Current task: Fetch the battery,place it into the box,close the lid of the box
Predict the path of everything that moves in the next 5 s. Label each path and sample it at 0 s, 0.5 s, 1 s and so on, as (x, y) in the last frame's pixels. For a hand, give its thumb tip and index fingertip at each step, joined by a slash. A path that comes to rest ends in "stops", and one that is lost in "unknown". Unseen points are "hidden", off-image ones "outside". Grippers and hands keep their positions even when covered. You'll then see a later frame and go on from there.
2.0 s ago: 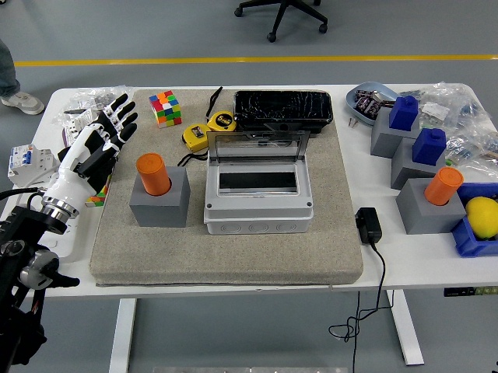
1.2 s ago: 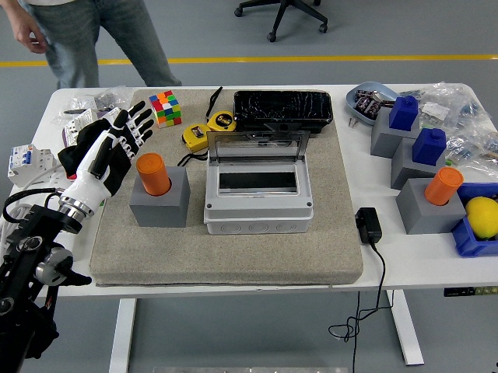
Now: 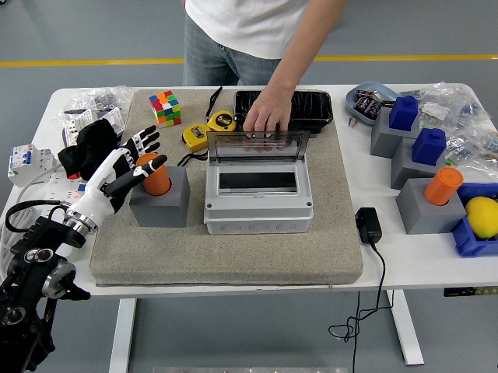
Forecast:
orange cylindrical battery: (154, 174) (154, 174) (154, 174) (154, 174) (153, 175) (152, 176) (149, 176) (142, 176) (137, 171) (138, 157) (165, 152)
black and white robot hand: (165, 158)/(154, 127) (173, 170)/(156, 130) (176, 173)/(159, 130) (179, 173)/(162, 132) (183, 175)/(169, 141) (184, 176)/(170, 153) (184, 176)/(160, 157) (177, 170)/(151, 155) (172, 159)/(144, 147) (177, 137)/(148, 127) (212, 145)/(185, 126)
human hand on the left: outside (204, 25)/(202, 30) (205, 29)/(204, 34) (202, 38)/(200, 43) stops

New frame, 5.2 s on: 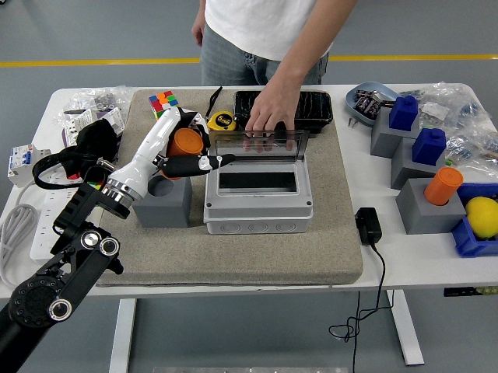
orange cylindrical battery: (181, 154) (213, 171) (233, 180) (233, 178) (228, 170) (237, 162) (252, 164) (254, 169) (250, 172) (252, 179) (247, 182)
black and white robot hand: (233, 157)/(208, 132) (267, 181)/(243, 153) (288, 192)/(264, 161) (288, 189)/(265, 159) (283, 181)/(259, 151) (292, 174)/(269, 143) (307, 178)/(285, 146) (308, 184)/(287, 152) (304, 189)/(284, 155) (307, 197)/(292, 159) (332, 194)/(331, 172)

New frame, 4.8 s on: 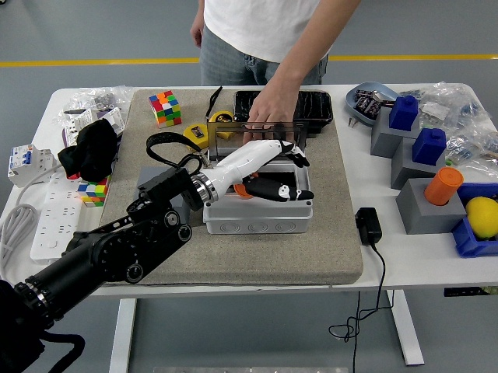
black and white robot hand: (313, 195)/(308, 165) (362, 192)/(365, 183) (266, 44)/(300, 46) (280, 85)/(283, 73) (279, 109)/(271, 91) (269, 126)/(250, 99) (261, 132)/(241, 109) (275, 139)/(257, 118) (290, 153)/(272, 131) (306, 156)/(290, 136) (301, 139)/(287, 120)
human hand on the right: (251, 127)/(246, 146) (255, 124)/(251, 141) (328, 158)/(321, 174) (275, 164)/(262, 194) (281, 115)/(270, 131) (256, 128)/(250, 150) stops
human hand on the left: (199, 41)/(198, 46) (200, 41)/(198, 46) (209, 31)/(207, 36) (213, 26)/(212, 30) (208, 33)/(206, 37) (203, 37)/(202, 41) (201, 37)/(199, 42) stops

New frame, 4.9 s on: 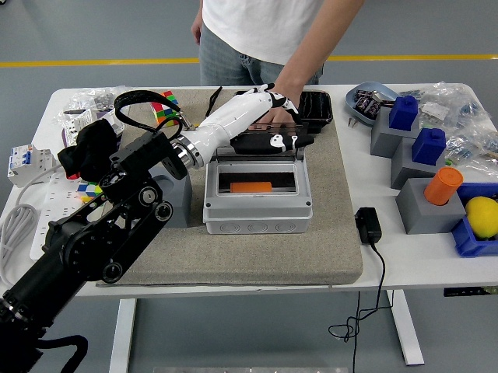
tinted transparent box lid: (257, 141) (257, 141) (257, 143) (259, 155) (258, 176) stops
black and white robot hand: (313, 140)/(300, 120) (255, 135)/(237, 116) (274, 150)/(258, 127) (283, 174)/(269, 145) (290, 204)/(282, 178) (279, 145)/(273, 124) (106, 107)/(113, 86) (6, 87)/(18, 73) (9, 89)/(23, 85) (15, 87)/(42, 86) (36, 88)/(68, 90)

